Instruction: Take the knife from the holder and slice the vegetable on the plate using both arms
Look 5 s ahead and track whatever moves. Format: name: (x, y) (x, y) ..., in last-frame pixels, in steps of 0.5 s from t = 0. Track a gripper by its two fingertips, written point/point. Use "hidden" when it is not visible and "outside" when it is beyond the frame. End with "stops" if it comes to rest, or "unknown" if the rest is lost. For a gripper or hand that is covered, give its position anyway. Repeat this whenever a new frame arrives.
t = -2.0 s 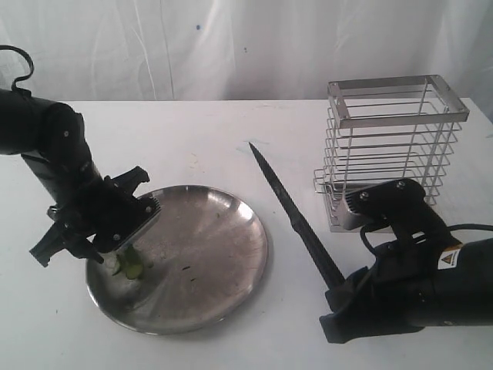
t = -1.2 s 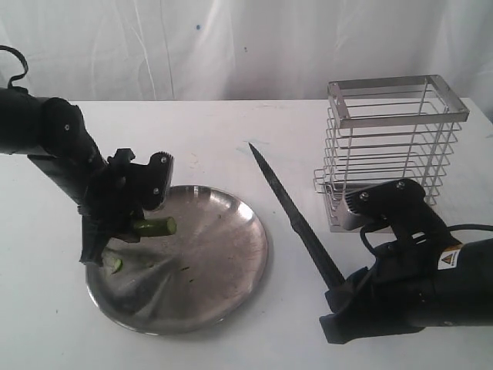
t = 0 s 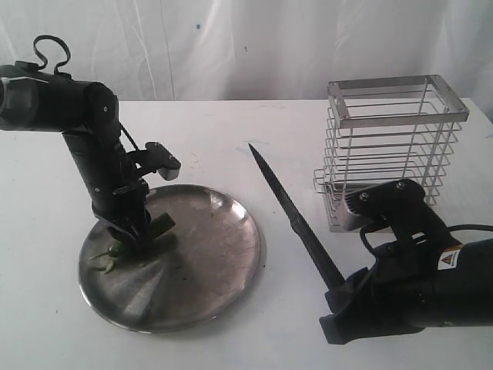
black knife: (299, 221) (293, 211) (287, 200) (282, 195) (261, 201) (258, 206) (251, 218) (228, 231) (205, 244) (198, 247) (194, 247)
robot's left gripper: (135, 237)/(148, 251) (131, 179)/(148, 192) (103, 220)/(106, 221) (86, 359)/(89, 361) (118, 277)/(120, 279) (152, 153)/(155, 155) (159, 149)/(162, 151) (135, 146)/(137, 147) (146, 176)/(148, 177) (156, 174)/(159, 174) (171, 182)/(174, 182)
robot's right gripper: (328, 305)/(342, 298) (326, 307)/(340, 299) (324, 270)/(338, 260) (326, 270)/(339, 261) (299, 274)/(311, 266) (303, 249)/(316, 242) (263, 279)/(277, 270) (235, 293)/(249, 283) (220, 291)/(235, 283) (217, 300)/(232, 292) (213, 303)/(228, 295)

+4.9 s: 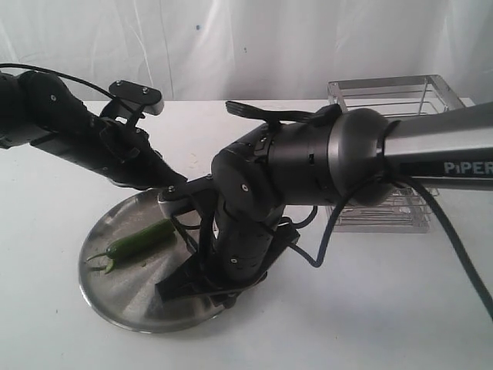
black knife: (195, 247) (190, 251) (192, 256) (195, 249) (194, 249) (193, 251) (193, 252) (193, 257) stops
robot's left gripper: (171, 181)/(173, 182) (171, 182)/(174, 182) (171, 182)/(174, 182) (171, 178)/(173, 179) (168, 177)/(170, 178) (167, 194)/(169, 195) (168, 204)/(170, 204) (168, 215)/(171, 215) (168, 215)/(170, 215) (168, 205)/(170, 206) (155, 210)/(158, 211)
robot's right gripper: (215, 301)/(230, 293) (208, 306)/(223, 298) (210, 312)/(225, 304) (216, 302)/(230, 294) (214, 300)/(228, 291) (216, 302)/(230, 294) (216, 303)/(230, 294) (218, 306)/(231, 297) (219, 311)/(233, 302) stops

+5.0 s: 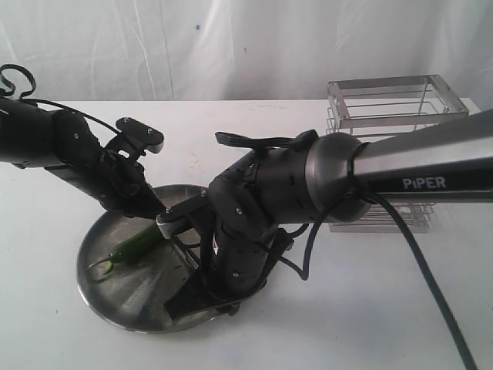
black knife: (193, 259) (193, 259) (196, 260) (200, 255) (213, 237) (243, 201) (272, 198) (254, 216) (219, 233) (195, 242) (188, 258)
green cucumber: (138, 244) (138, 244) (136, 246) (129, 253) stops
robot's left gripper: (155, 210)/(158, 211) (159, 213)/(162, 214) (160, 214)/(162, 215) (146, 188)/(149, 189) (124, 191)/(127, 191) (128, 212)/(131, 212) (159, 243)/(161, 246) (148, 228)/(164, 258) (111, 192)/(114, 193) (126, 179)/(128, 179) (130, 185)/(132, 185)
robot's right gripper: (220, 312)/(233, 303) (220, 312)/(233, 303) (230, 317)/(243, 307) (240, 314)/(253, 303) (252, 291)/(263, 279) (290, 244)/(301, 232) (319, 258)/(330, 247) (299, 255)/(311, 246) (250, 292)/(262, 280) (242, 292)/(252, 280) (241, 308)/(251, 295)

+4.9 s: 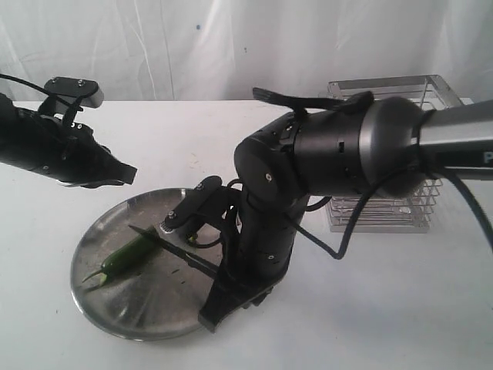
robot's left gripper: (128, 180)/(130, 180) (132, 190)/(134, 190) (134, 188)/(136, 189) (135, 189)/(138, 189) (138, 199)/(140, 199) (158, 204)/(160, 204) (145, 214)/(147, 214) (143, 211)/(145, 211) (144, 211)/(146, 211) (144, 226)/(146, 226) (144, 232)/(146, 232)
robot's right gripper: (241, 306)/(251, 292) (231, 296)/(242, 284) (232, 298)/(243, 286) (229, 302)/(241, 290) (229, 312)/(240, 300) (229, 312)/(240, 301) (229, 312)/(240, 301) (228, 312)/(240, 301) (228, 312)/(240, 301) (229, 315)/(240, 304) (234, 308)/(244, 296)

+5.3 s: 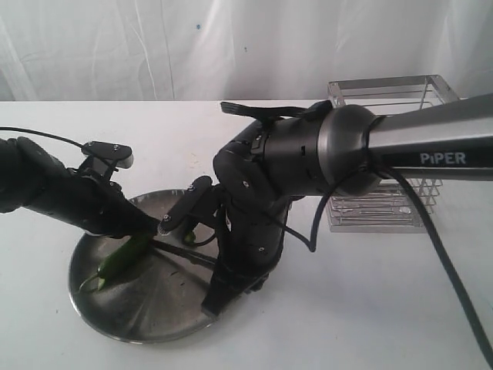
black knife: (190, 255) (185, 218) (180, 182) (176, 177) (173, 221) (170, 264) stops
green cucumber: (124, 256) (127, 261) (129, 267) stops
robot's left gripper: (144, 232)/(146, 232) (144, 211)/(146, 211) (129, 134)/(132, 134) (117, 114)/(120, 114) (114, 109)/(117, 109) (119, 118)/(121, 119) (111, 146)/(114, 146) outside outside outside outside
robot's right gripper: (245, 290)/(253, 276) (258, 277)/(264, 263) (261, 244)/(270, 231) (192, 261)/(207, 261) (174, 288)/(189, 287) (174, 287)/(197, 284) (220, 212)/(235, 203) outside outside outside outside

